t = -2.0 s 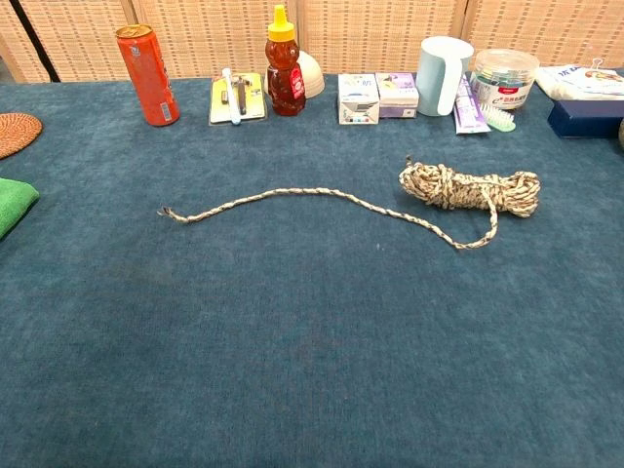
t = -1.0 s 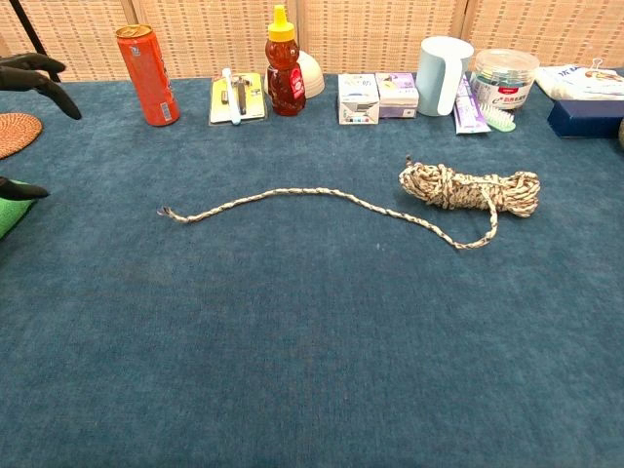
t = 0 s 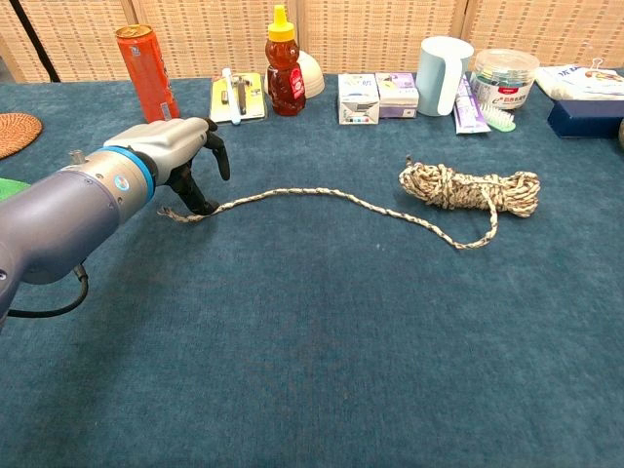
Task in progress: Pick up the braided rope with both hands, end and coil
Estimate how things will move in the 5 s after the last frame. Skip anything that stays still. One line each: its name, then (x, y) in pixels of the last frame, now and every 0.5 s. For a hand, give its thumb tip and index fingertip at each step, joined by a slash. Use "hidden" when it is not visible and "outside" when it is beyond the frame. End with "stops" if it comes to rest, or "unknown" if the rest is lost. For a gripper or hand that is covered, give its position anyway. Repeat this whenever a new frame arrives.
braided rope: (427, 196) (427, 196) (427, 196) (427, 196) (427, 196) (427, 196) (427, 196) (427, 197) (427, 195) (425, 190) (418, 180)
left robot hand: (216, 206)/(227, 178) (230, 212)/(239, 185) (232, 216)/(239, 197) (232, 216)/(237, 199) (230, 211)/(235, 201) (229, 211)/(233, 202) (227, 211)/(231, 203) (224, 208)/(228, 201) (223, 198)/(227, 191) (216, 160)/(220, 153) (193, 93)/(198, 86)

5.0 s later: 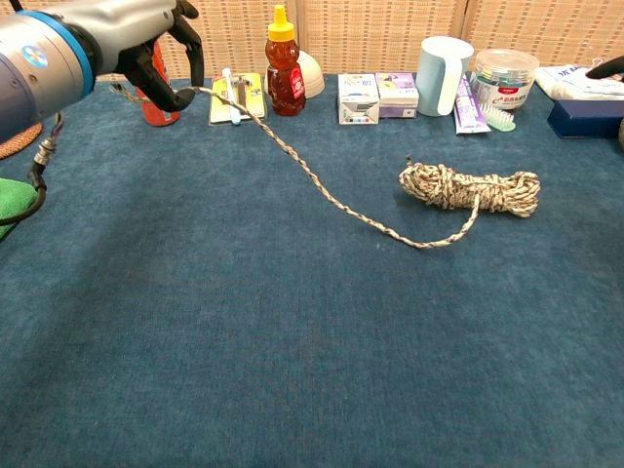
braided rope: (418, 180) (409, 170) (407, 167) (407, 168) (406, 167) (407, 166) (399, 158) (393, 179) (370, 202) (355, 228) (345, 214)
left robot hand: (193, 93)/(198, 86) (151, 34)/(156, 26) (139, 30)/(144, 22) (141, 32)/(146, 25) (134, 30)/(139, 22) (134, 24)/(138, 16) (134, 7)/(138, 0) outside outside outside outside
right robot hand: (622, 175)/(587, 75) (546, 213)/(493, 113) (511, 229)/(464, 141) (496, 232)/(462, 166) (488, 227)/(470, 179) (485, 203)/(474, 175) (474, 195)/(463, 168) (447, 219)/(435, 191) (411, 244)/(393, 214) (392, 269)/(367, 232) (384, 254)/(361, 215)

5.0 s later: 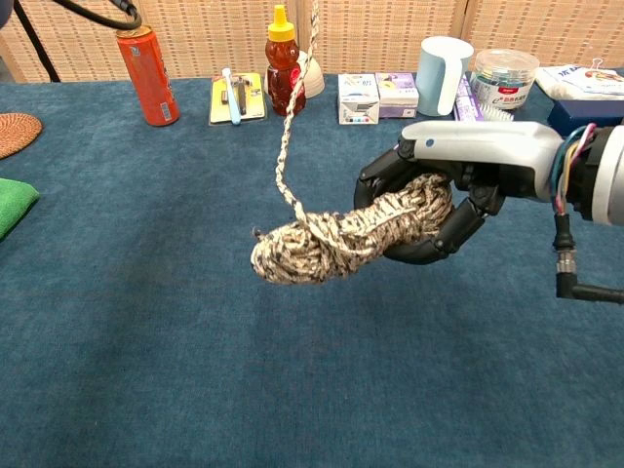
braided rope: (345, 214) (346, 134) (366, 72) (375, 65) (380, 82) (377, 100) (366, 128) (340, 153) (305, 124) (323, 59) (330, 53)
left robot hand: outside outside (213, 6)/(217, 0) (225, 28)/(230, 20) (247, 18)/(253, 10) outside outside outside outside (254, 23)/(260, 15) (248, 23)/(253, 15)
right robot hand: (384, 254)/(361, 215) (385, 176)/(372, 140) (401, 114)/(407, 89) (404, 92)/(412, 71) (415, 103)/(429, 83) (404, 128)/(417, 100) (388, 158)/(396, 125) (366, 186)/(370, 150) (336, 161)/(348, 119) (356, 97)/(377, 64) (363, 86)/(385, 57)

